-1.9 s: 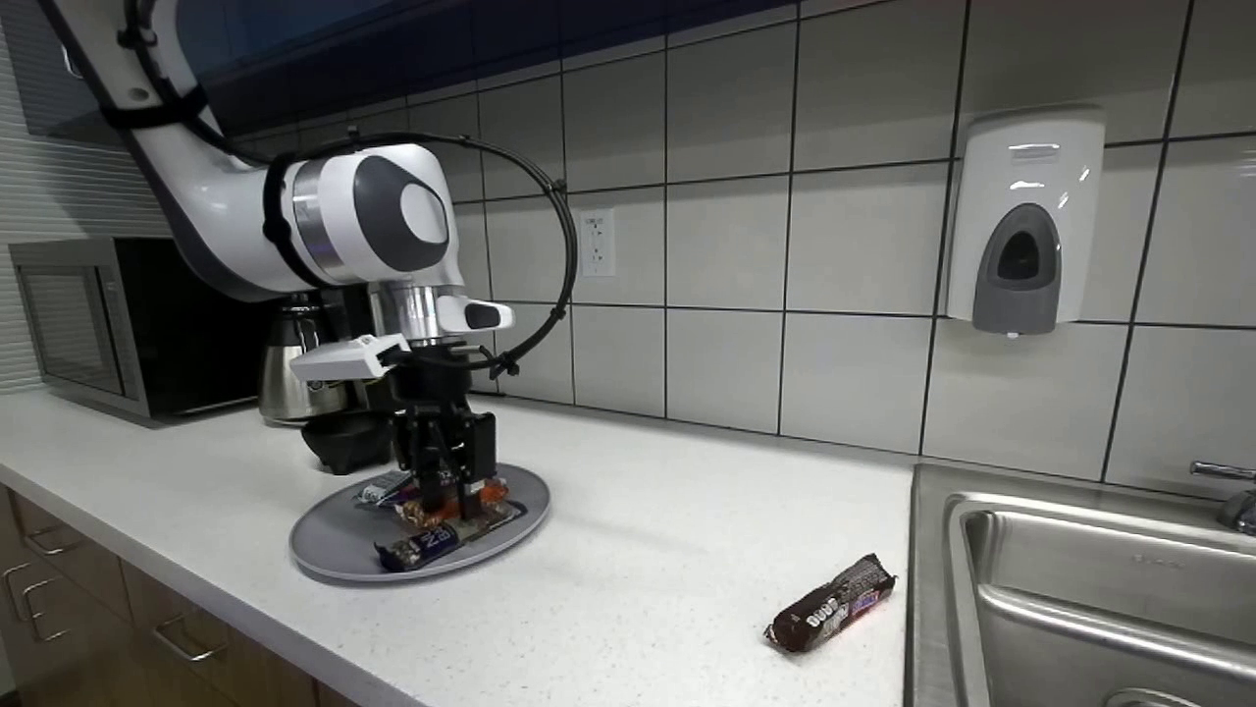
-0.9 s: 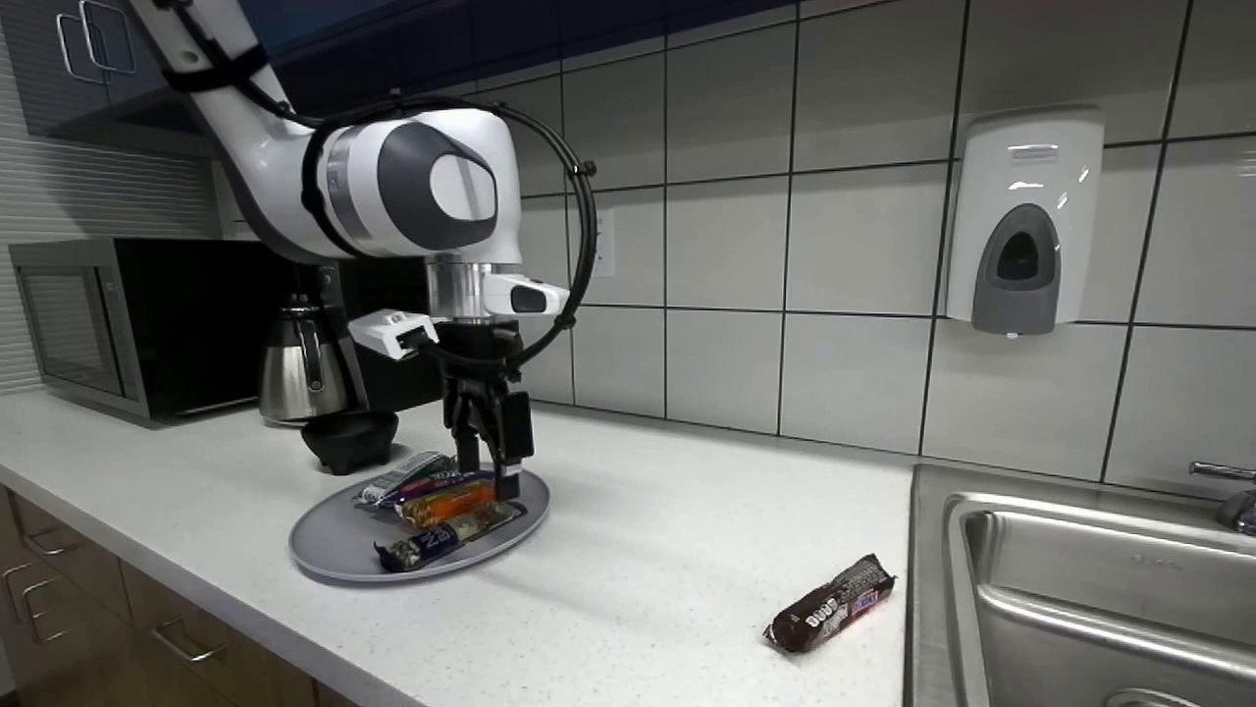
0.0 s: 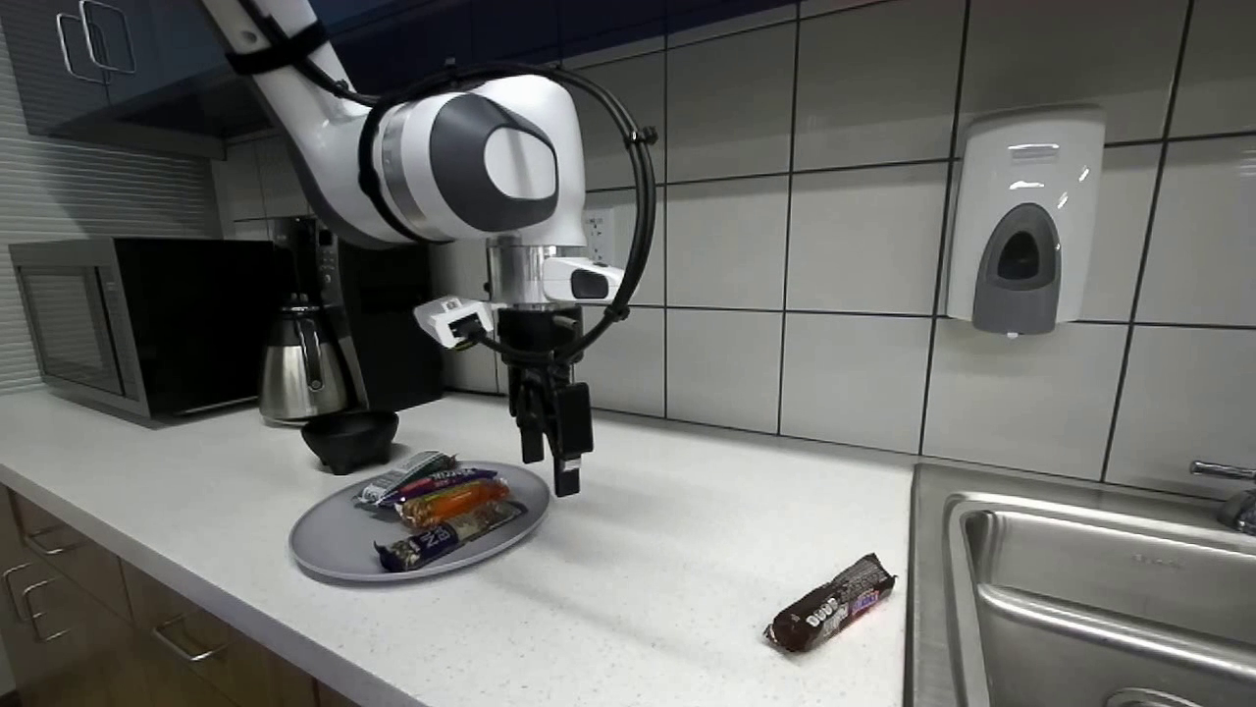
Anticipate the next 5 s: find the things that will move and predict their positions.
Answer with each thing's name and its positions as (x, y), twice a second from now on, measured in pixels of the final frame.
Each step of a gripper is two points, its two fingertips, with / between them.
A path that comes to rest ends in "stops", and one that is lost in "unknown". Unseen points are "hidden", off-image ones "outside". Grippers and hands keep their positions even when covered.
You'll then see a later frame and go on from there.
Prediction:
brown Snickers candy bar: (830, 603) (830, 603) (830, 603) (830, 603) (830, 603) (830, 603) (830, 603) (830, 603) (829, 603) (819, 584) (771, 534)
gripper: (566, 492)/(530, 463) (621, 493)/(582, 460) (677, 500)/(631, 464) (732, 527)/(674, 486) (798, 560)/(731, 513) (849, 594)/(775, 543) (874, 619)/(796, 565) (875, 631)/(804, 582) (851, 627)/(826, 609) (838, 607)/(825, 598) (788, 549)/(777, 543)

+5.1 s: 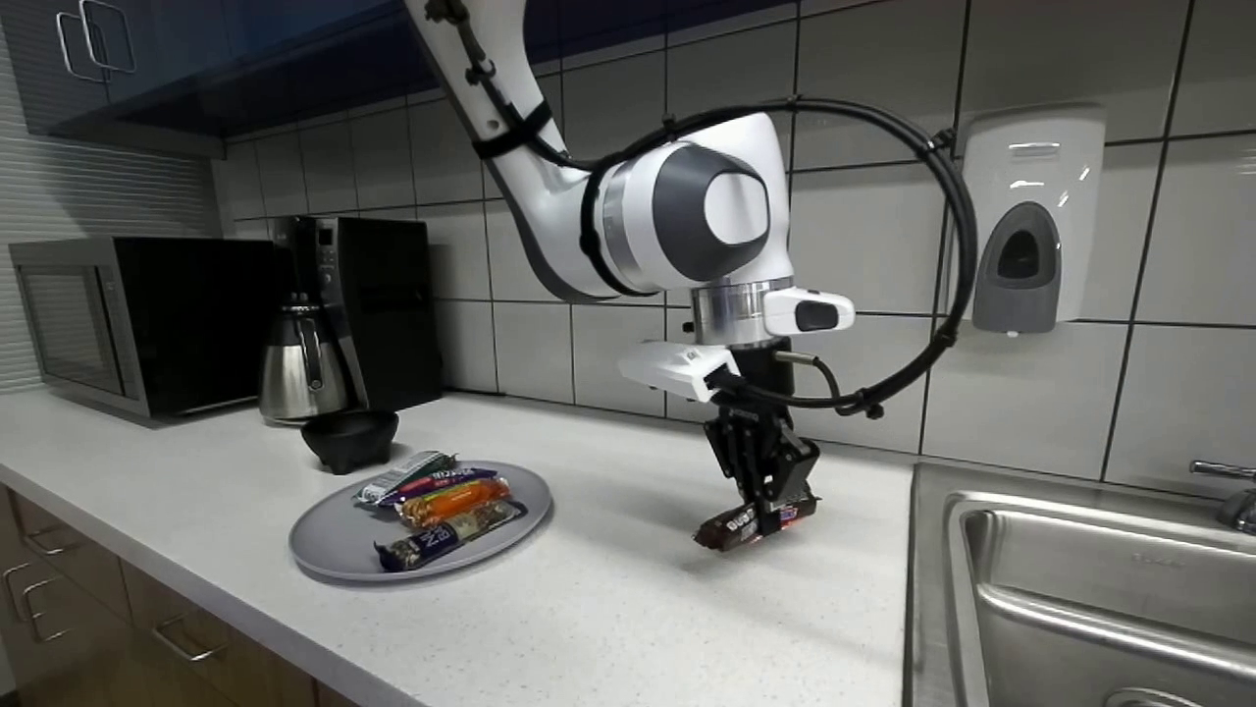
brown Snickers candy bar: (756, 518) (697, 479) (631, 449) (579, 438) (544, 439) (519, 446) (503, 458) (494, 471) (486, 488) (484, 499) (478, 525)
gripper: (770, 535)/(759, 530) (709, 495)/(700, 492) (645, 462)/(637, 459) (590, 449)/(583, 447) (557, 452)/(550, 450) (531, 455)/(524, 454) (514, 468)/(506, 467) (509, 480)/(501, 480) (499, 497)/(490, 497) (497, 505)/(488, 505) (512, 501)/(474, 500)

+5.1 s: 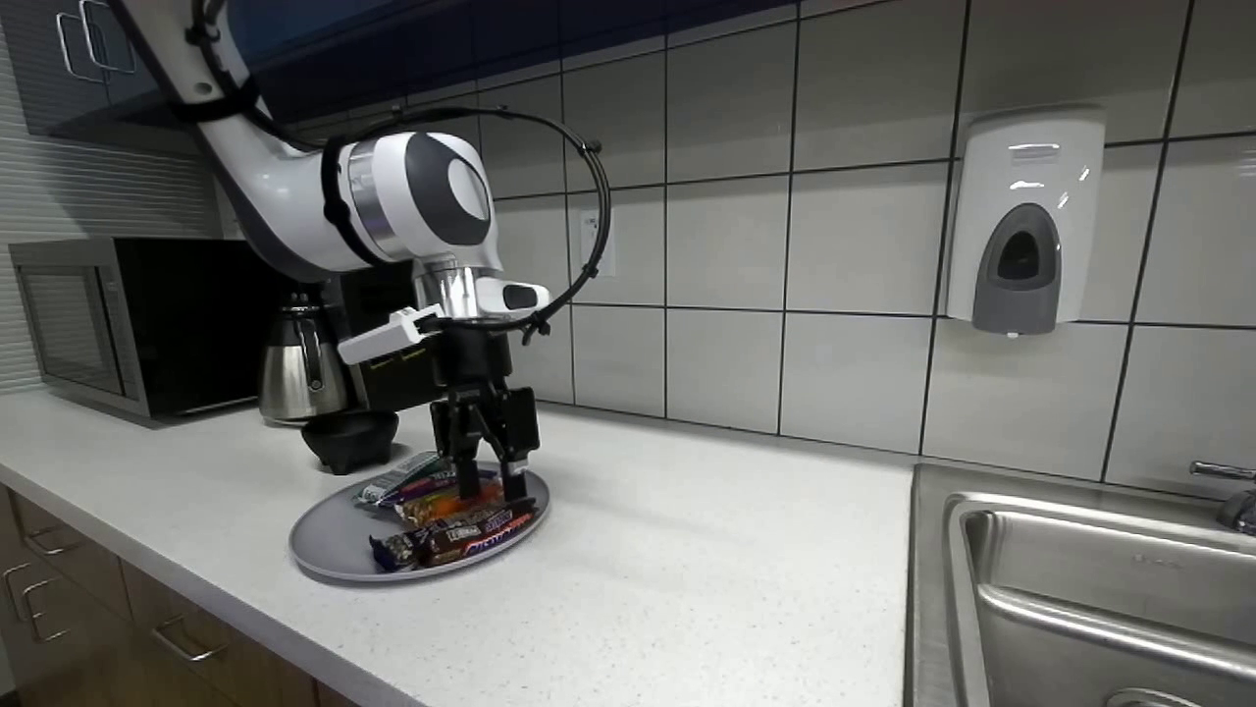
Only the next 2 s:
gripper: (516, 497)/(470, 496) (526, 478)/(472, 477) (525, 451)/(472, 449) (517, 428)/(462, 425) (516, 434)/(461, 431)

